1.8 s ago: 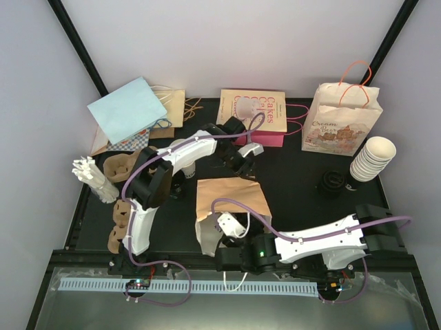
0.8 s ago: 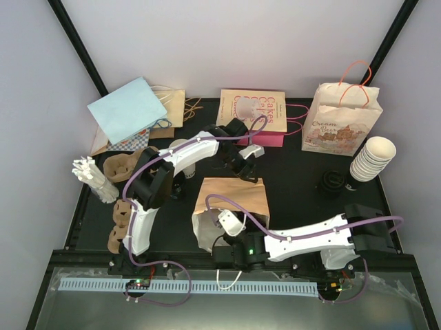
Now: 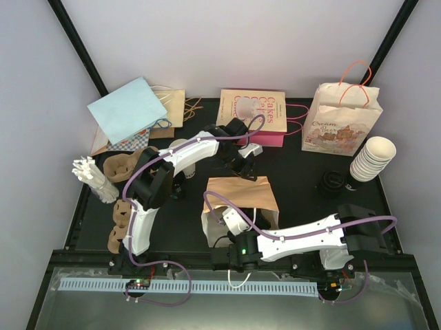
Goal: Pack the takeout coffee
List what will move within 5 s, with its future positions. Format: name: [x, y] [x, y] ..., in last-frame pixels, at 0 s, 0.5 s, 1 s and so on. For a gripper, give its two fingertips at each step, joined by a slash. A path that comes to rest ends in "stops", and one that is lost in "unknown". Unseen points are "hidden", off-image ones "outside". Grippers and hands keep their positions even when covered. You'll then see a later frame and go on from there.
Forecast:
brown paper bag with white handles: [240, 211] [240, 211] [240, 211] [242, 210] [243, 210] [243, 210] [243, 210] [242, 210] [242, 209] [249, 208] [253, 207]

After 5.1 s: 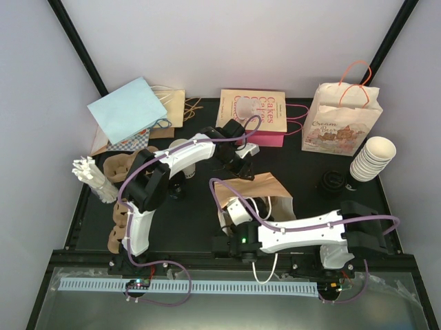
brown paper bag with white handles: [254, 206] [251, 211] [249, 212] [248, 214] [247, 216] [246, 217] [244, 219] stops
brown pulp cup carrier: [248, 199] [245, 204] [244, 206] [242, 208] [240, 210] [240, 211] [239, 213] [239, 214] [240, 215] [239, 216] hidden
robot's left gripper: [246, 177]/[253, 180] [245, 180]/[252, 182] [238, 166]/[253, 172] [202, 168]/[216, 170] [202, 202]/[204, 202] [209, 205]/[210, 205] [208, 206]/[209, 206] [208, 209]/[208, 209] [203, 202]/[203, 202] [191, 194]/[198, 193] [193, 194]/[210, 194]
robot's right gripper: [245, 215]/[260, 204] [240, 220]/[255, 208] [238, 220]/[254, 208] [239, 221]/[256, 209] [236, 224]/[253, 212] [235, 225]/[251, 213] [230, 226]/[247, 213] [225, 229]/[241, 215] [222, 230]/[238, 216] [220, 233]/[235, 218] [217, 245]/[231, 229]

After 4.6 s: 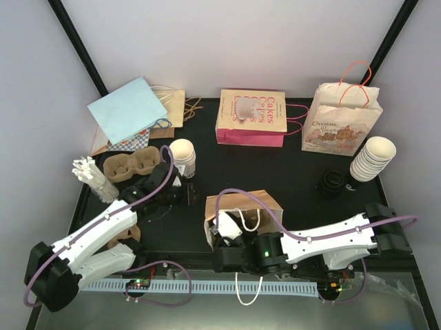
brown paper bag with white handles: [243, 222] [244, 220] [245, 218] [245, 217] [246, 216] [248, 208] [245, 190] [236, 178] stops
black cup lid: hidden hidden hidden hidden hidden hidden hidden [225, 144] [276, 162] [293, 205] [279, 221]
brown pulp cup carrier: [239, 216] hidden hidden hidden hidden [247, 199] [243, 188] [238, 183] stops
robot's left gripper: [191, 193]/[200, 193] [195, 193]/[211, 192] [206, 182]/[223, 183] [213, 183]/[229, 184] [215, 184]/[230, 185] [212, 182]/[228, 183] [194, 165]/[215, 168] [182, 162]/[204, 165] [178, 164]/[199, 168] [182, 165]/[202, 171] [183, 166]/[203, 173]
robot's right gripper: [219, 235]/[234, 220] [218, 245]/[232, 229] [224, 239]/[239, 223] [234, 235]/[249, 221] [230, 229]/[245, 215] [231, 215]/[247, 203] [232, 190]/[249, 179] [222, 154]/[241, 142] [278, 171]/[300, 164] [285, 203]/[306, 202] [275, 191]/[304, 188]

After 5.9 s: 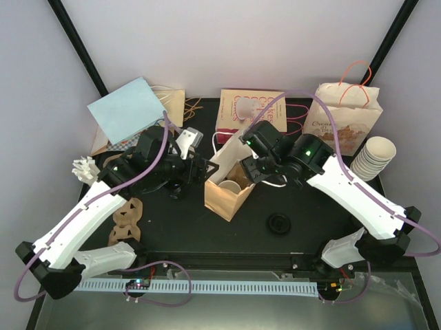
brown paper bag with white handles: [236, 175] [236, 175] [236, 176] [237, 178] [241, 190] [240, 202] stops
white paper cup: [229, 192] [228, 191] [226, 189] [225, 187] [226, 193] [226, 205] stops
brown pulp cup carrier: [238, 181] [237, 180] [237, 179] [237, 177] [240, 181] [243, 192] stops
robot's left gripper: [199, 157]/[218, 167] [206, 157]/[220, 165] [216, 160]/[216, 160] [221, 164]/[221, 164] [222, 174]/[222, 174] [222, 186]/[222, 186] [224, 188]/[224, 188] [225, 187]/[225, 187] stops
robot's right gripper: [245, 168]/[262, 159] [240, 173]/[254, 165] [244, 184]/[255, 177] [246, 200]/[255, 194] [240, 217]/[249, 211] [235, 222]/[244, 216] [234, 209]/[244, 203] [231, 209]/[242, 202] [232, 213]/[247, 205] [229, 208]/[243, 201] [235, 215]/[249, 208]

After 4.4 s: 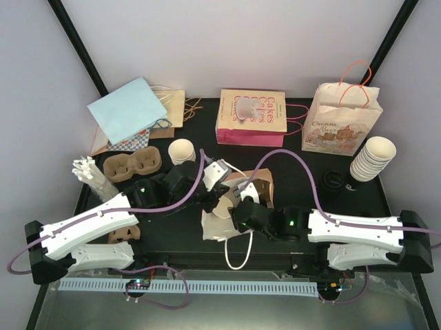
robot's right gripper: [229, 209]/[243, 202] [233, 213]/[247, 206] [238, 218]/[253, 211] [234, 207]/[250, 201] [230, 210]/[244, 204] [229, 209]/[242, 204] [223, 208]/[237, 202] [228, 202]/[246, 196] [229, 200]/[240, 200] [228, 205]/[241, 203] [238, 203]/[242, 202]

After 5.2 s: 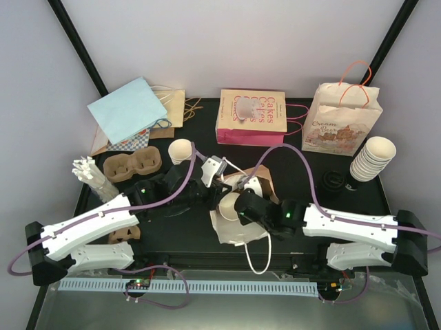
brown paper bag with white handles: [243, 205] [244, 190] [245, 168] [245, 150] [250, 147] stops
white paper cup: [231, 206] [246, 190] [263, 175] [257, 215] [240, 226] [234, 228] stops
brown pulp cup carrier: [246, 192] [244, 189] [244, 181] [246, 159] [248, 155] stops
robot's left gripper: [230, 188]/[230, 188] [230, 176]/[230, 176] [225, 155]/[225, 155] [227, 133]/[228, 133] [211, 127]/[232, 127] [177, 142]/[200, 147] [167, 182]/[188, 187] [176, 199]/[194, 203] [180, 198]/[197, 204] stops
robot's right gripper: [242, 200]/[242, 200] [254, 189]/[254, 189] [291, 167]/[291, 167] [273, 211]/[273, 211] [249, 219]/[249, 219] [241, 221]/[243, 220] [256, 203]/[280, 195] [318, 179]/[345, 190] [317, 173]/[343, 183] [318, 171]/[342, 181] [320, 170]/[345, 180]

